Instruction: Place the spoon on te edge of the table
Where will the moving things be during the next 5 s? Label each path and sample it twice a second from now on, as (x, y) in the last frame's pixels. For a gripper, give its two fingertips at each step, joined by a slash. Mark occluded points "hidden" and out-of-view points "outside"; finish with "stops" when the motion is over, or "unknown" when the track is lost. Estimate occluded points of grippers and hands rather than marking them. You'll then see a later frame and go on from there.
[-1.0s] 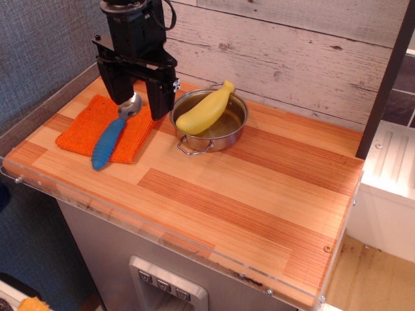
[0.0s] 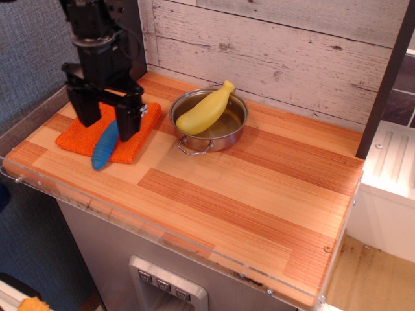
spoon with blue handle: (115, 132) (115, 132) (116, 130) (116, 126) (116, 122) (125, 117) (165, 107) (248, 123) (305, 146) (308, 153) (309, 154)
black robot gripper: (91, 123)/(128, 138) (90, 128)/(128, 141) (92, 130)/(127, 141) (95, 126)/(125, 136) (99, 123)/(122, 132) (110, 119)/(129, 126) (151, 109)/(172, 116) (234, 125)/(256, 134) (292, 151)/(314, 160) (294, 157)/(317, 167) (288, 139)/(327, 154)

